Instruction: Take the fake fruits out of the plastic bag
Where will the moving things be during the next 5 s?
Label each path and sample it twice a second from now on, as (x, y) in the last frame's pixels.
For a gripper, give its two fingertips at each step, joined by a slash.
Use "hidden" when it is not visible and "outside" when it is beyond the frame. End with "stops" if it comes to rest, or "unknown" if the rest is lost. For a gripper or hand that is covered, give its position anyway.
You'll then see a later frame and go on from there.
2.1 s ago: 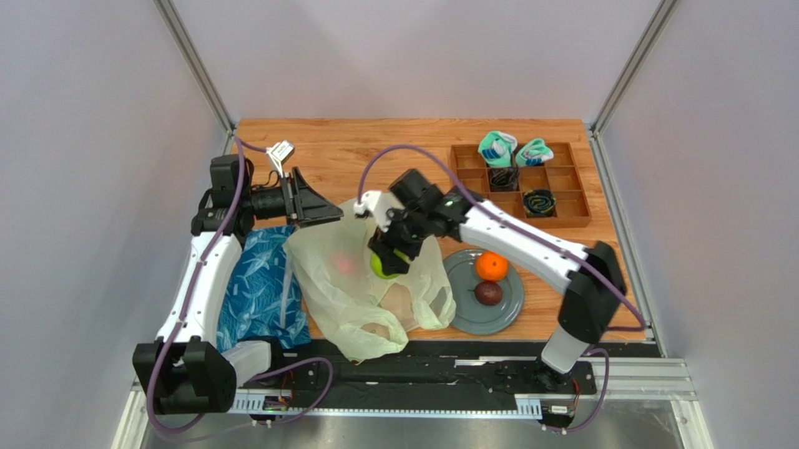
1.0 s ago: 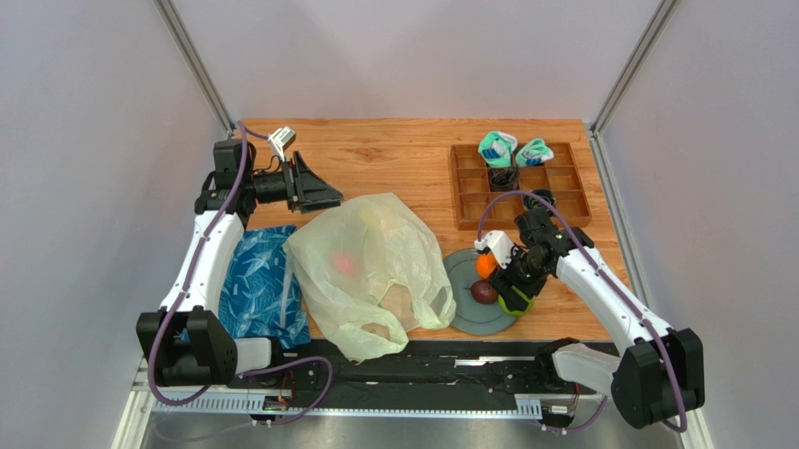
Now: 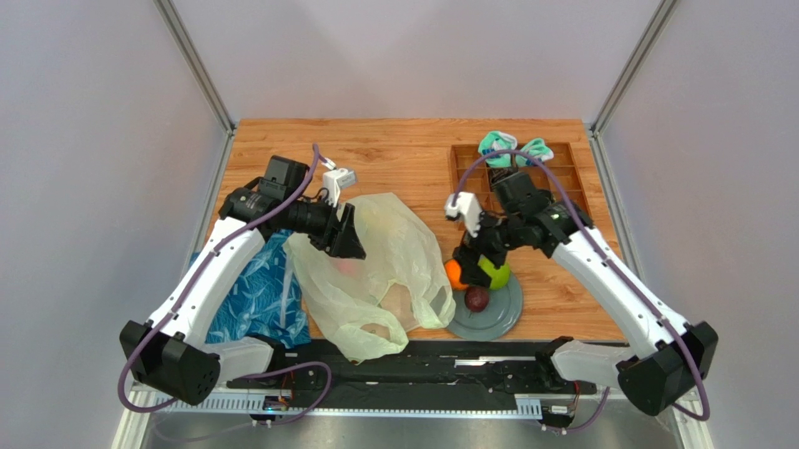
pale green plastic bag: (370, 272) (367, 272) (365, 272) (371, 272) (368, 272) (369, 267) (371, 256) (378, 257) (374, 259) (356, 266) (345, 272)
red apple: (345, 263) (345, 263) (345, 263) hidden hidden hidden (342, 276) (343, 271) (341, 271) hidden (331, 276)
robot's left gripper: (352, 245)/(365, 254) (329, 234)/(348, 236) (327, 224)/(342, 241) (366, 279)/(364, 316) (393, 293)/(384, 328) (375, 307)/(375, 307) (339, 274)/(339, 274) (341, 267)/(341, 267) (329, 265)/(329, 265) (304, 294)/(304, 294) (303, 305)/(303, 305)
robot's right gripper: (461, 281)/(472, 248) (443, 329)/(436, 298) (417, 282)/(417, 282) (419, 249)/(419, 249) (427, 243)/(427, 243) (425, 238)/(425, 238) (433, 232)/(441, 221) (397, 255)/(398, 250) (371, 283)/(371, 281) (330, 276)/(349, 263) (320, 286)/(348, 268)

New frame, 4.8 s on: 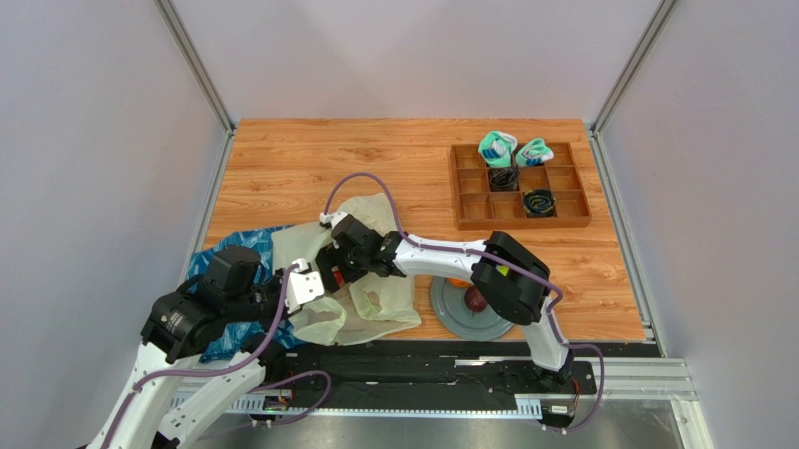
pale green plastic bag: (347, 272) (342, 272) (342, 269) (348, 258) stops
red apple: (335, 276) (323, 277) (340, 270) (370, 246) hidden hidden (496, 306) stops
robot's left gripper: (303, 304)/(303, 304) (303, 308)/(303, 308) (304, 306)/(304, 306) (312, 262)/(312, 262) (322, 247)/(322, 247) (323, 245)/(323, 245) (327, 248)/(327, 248) (330, 249)/(330, 249) (329, 253)/(329, 253) (312, 246)/(312, 246) (305, 253)/(305, 253)
robot's right gripper: (325, 285)/(351, 269) (305, 276)/(335, 260) (316, 285)/(337, 271) (360, 248)/(364, 232) (469, 299)/(468, 267) (503, 324)/(497, 292) (502, 324)/(493, 291) (504, 326)/(493, 289) (474, 279)/(479, 235) (380, 276)/(381, 236) (383, 295)/(376, 258)

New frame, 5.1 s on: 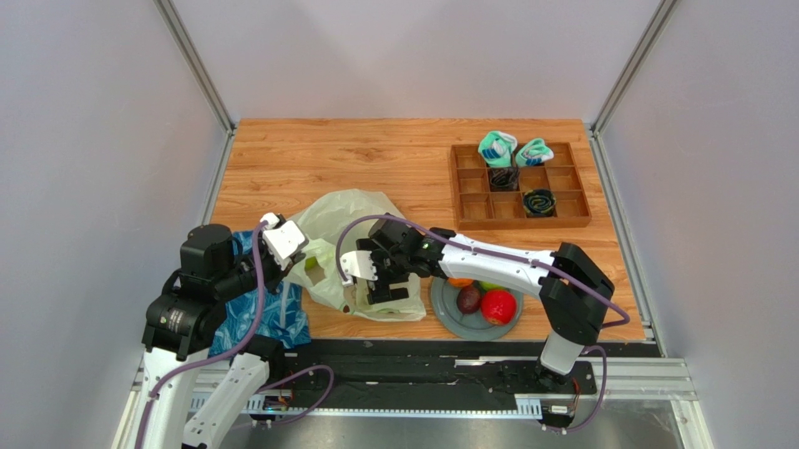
pale green plastic bag: (353, 257) (348, 240) (357, 165) (376, 269) (377, 270) (377, 269) (379, 270) (374, 273) (365, 255) (353, 240) (360, 253)
yellow fruit: hidden hidden hidden (378, 248) (382, 256) (383, 258) hidden (373, 273) (370, 261) hidden hidden
robot's left gripper: (305, 254)/(305, 254) (305, 243)/(305, 243) (307, 136)/(307, 136) (317, 283)/(317, 283) (324, 275)/(324, 275) (324, 267)/(324, 267) (322, 268)/(322, 268) (319, 272)/(319, 272) (319, 274)/(319, 274) (323, 283)/(323, 283) (325, 285)/(325, 285)
robot's right gripper: (385, 292)/(378, 256) (376, 223)/(376, 223) (380, 95)/(381, 95) (442, 266)/(447, 259) (403, 232)/(410, 210) (392, 262)/(392, 258) (400, 301)/(399, 299) (391, 281)/(391, 279) (366, 272)/(387, 247) (350, 257)/(379, 242) (369, 261)/(373, 259)

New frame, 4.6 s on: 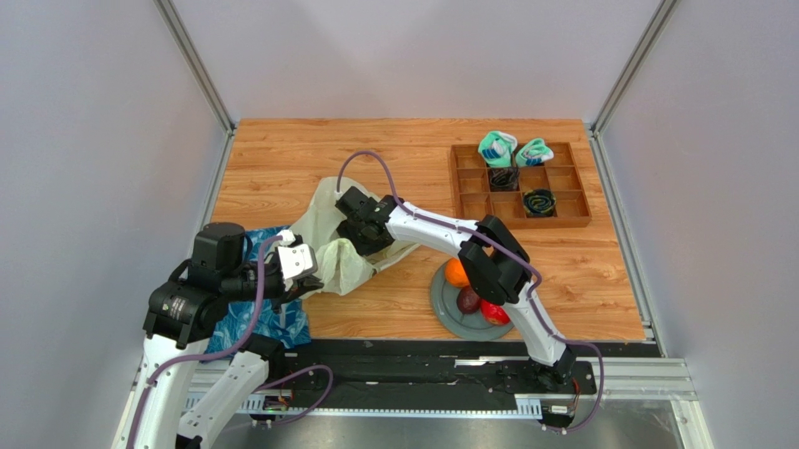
pale green plastic bag: (350, 237) (364, 259) (381, 277) (383, 279) (376, 274) (362, 257) (355, 206) (350, 216) (341, 285) stops
robot's left gripper: (324, 284)/(324, 284) (325, 285)/(325, 285) (325, 283)/(325, 283) (328, 276)/(328, 276) (315, 262)/(315, 262) (314, 282)/(314, 282) (314, 178)/(314, 178) (308, 211)/(308, 211) (312, 218)/(330, 263) (319, 242)/(326, 294) (338, 302)/(331, 339)
robot's right gripper: (357, 258)/(376, 248) (377, 263)/(379, 262) (389, 272)/(397, 261) (369, 275)/(370, 271) (390, 283)/(390, 274) (399, 247)/(405, 228) (397, 149)/(415, 127) (418, 218)/(435, 194) (387, 260)/(398, 238) (388, 280)/(394, 245) (379, 272)/(384, 245)

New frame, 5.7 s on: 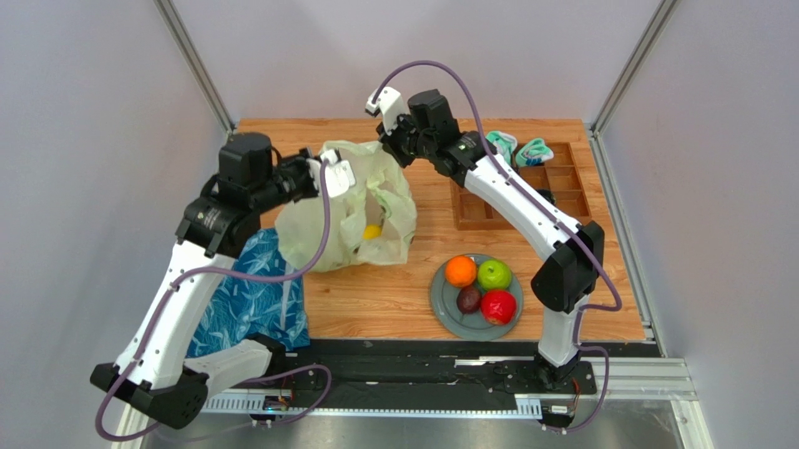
pale green plastic bag: (348, 210) (390, 239) (393, 239) (393, 240) (388, 243) (389, 245) (396, 239) (408, 237) (408, 238) (395, 244) (388, 248)
yellow fruit: (372, 231) hidden (412, 233) (408, 233) hidden hidden hidden (408, 231) (409, 236) (397, 246) (389, 245)
robot's left gripper: (328, 162)/(328, 162) (324, 268)/(324, 268) (338, 278)/(338, 278) (341, 265)/(341, 265) (344, 261)/(344, 261) (349, 255)/(349, 255) (346, 239)/(357, 282) (378, 240)/(384, 257) (377, 254)/(377, 254) (376, 290)/(376, 290) (380, 295)/(380, 295)
robot's right gripper: (384, 148)/(385, 148) (426, 228)/(426, 227) (419, 207)/(419, 207) (419, 213)/(426, 204) (402, 252)/(407, 244) (409, 257)/(410, 254) (405, 237)/(407, 235) (398, 224)/(401, 222) (397, 235)/(411, 231) (384, 248)/(415, 242) (377, 249)/(407, 244)

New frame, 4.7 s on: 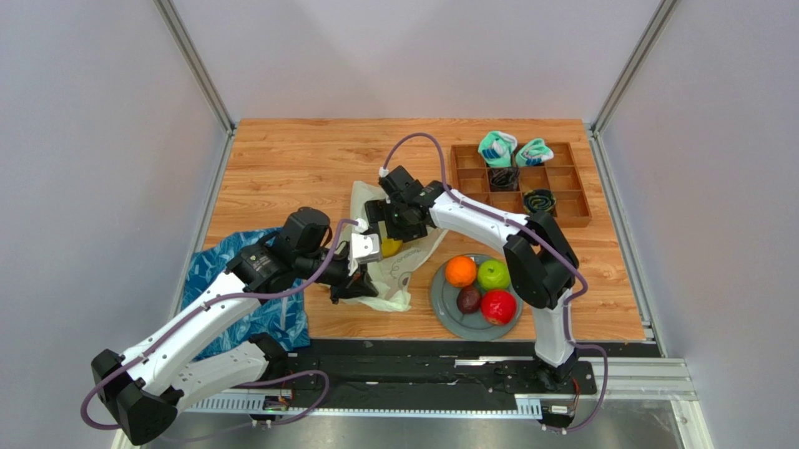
pale green plastic bag: (391, 247) (386, 249) (387, 249) (375, 260) (362, 259) (372, 258) (374, 255) (375, 256) (377, 258) (372, 258) (369, 255)
yellow fruit: (391, 246) (388, 244) (388, 242) (386, 253) hidden (378, 259) hidden hidden hidden hidden hidden
robot's left gripper: (378, 294)/(378, 294) (381, 297)/(381, 297) (380, 293)/(380, 293) (356, 303)/(356, 303) (322, 282)/(322, 282) (323, 259)/(323, 259) (329, 258)/(329, 258) (329, 261)/(329, 261) (329, 266)/(329, 266) stops
robot's right gripper: (374, 244)/(405, 239) (378, 246)/(401, 242) (402, 251)/(402, 251) (402, 256)/(403, 256) (401, 303)/(402, 302) (376, 262)/(376, 248) (410, 266)/(400, 251) (396, 269)/(376, 252) (399, 270)/(368, 251) (399, 271)/(369, 256) (389, 258)/(380, 253)

